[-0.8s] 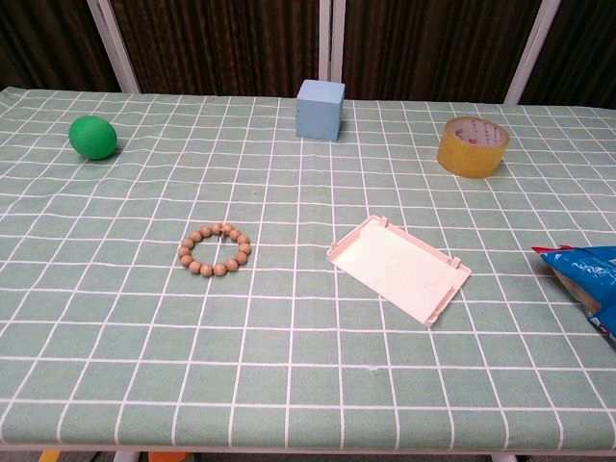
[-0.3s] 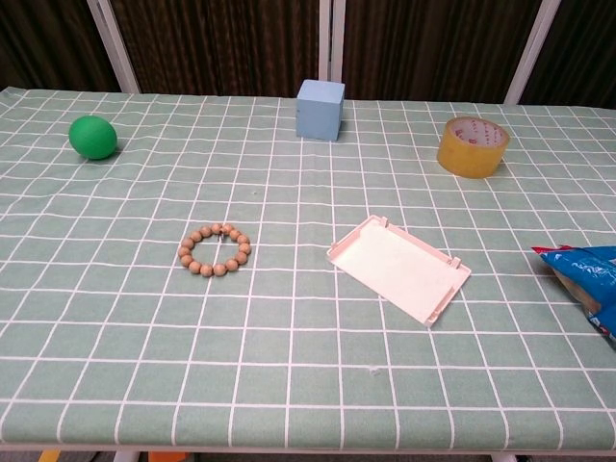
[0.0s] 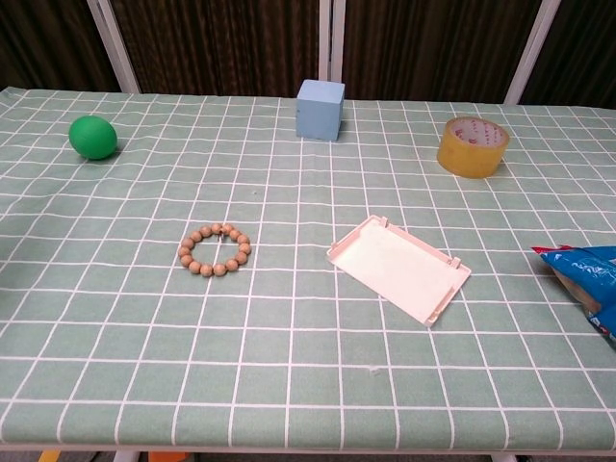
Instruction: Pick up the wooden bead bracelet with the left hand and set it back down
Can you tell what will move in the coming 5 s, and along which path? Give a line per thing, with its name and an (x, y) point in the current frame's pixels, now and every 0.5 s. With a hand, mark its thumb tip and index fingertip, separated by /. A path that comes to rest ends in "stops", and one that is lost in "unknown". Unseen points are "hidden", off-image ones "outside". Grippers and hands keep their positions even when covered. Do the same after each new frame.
wooden bead bracelet: (215, 249) (215, 249) (215, 249) (213, 250) (208, 253) (197, 242) (165, 178) (149, 150) (150, 143) (147, 142) (140, 142)
left robot hand: outside (134, 273)/(179, 236) (157, 277)/(197, 244) (180, 275)/(201, 256) (186, 274)/(193, 263) (185, 247)/(183, 238) (158, 163)/(159, 158) (117, 95)/(147, 126) (113, 86)/(149, 116) (124, 103)/(146, 115) (123, 107)/(137, 115)

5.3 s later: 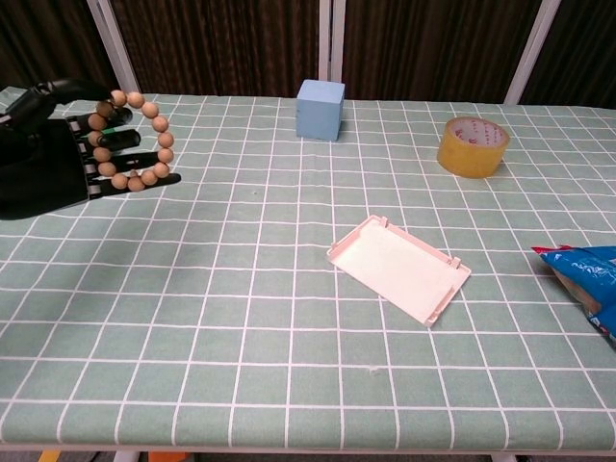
wooden bead bracelet: (131, 141) (127, 151) (118, 161) (117, 160) (112, 155) (111, 160) (111, 163) (131, 156) (141, 145) (145, 145) (153, 186)
left robot hand: (110, 94)/(127, 115) (101, 96)/(124, 125) (101, 95)/(114, 136) (112, 119)/(115, 136) (98, 106)/(111, 134) (98, 106)/(107, 137) (99, 115)/(104, 138) (103, 120)/(117, 129) (115, 118)/(140, 125) (100, 100)/(152, 127) (116, 137)/(149, 157)

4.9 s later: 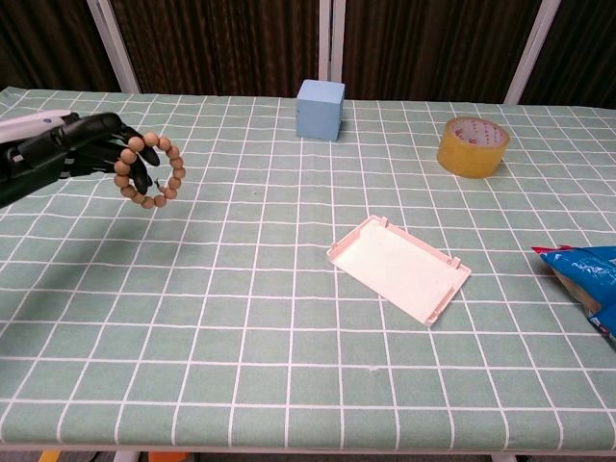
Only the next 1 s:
wooden bead bracelet: (149, 170) (168, 248) (168, 248)
left robot hand: (120, 122)/(157, 163) (97, 195)/(116, 133) outside

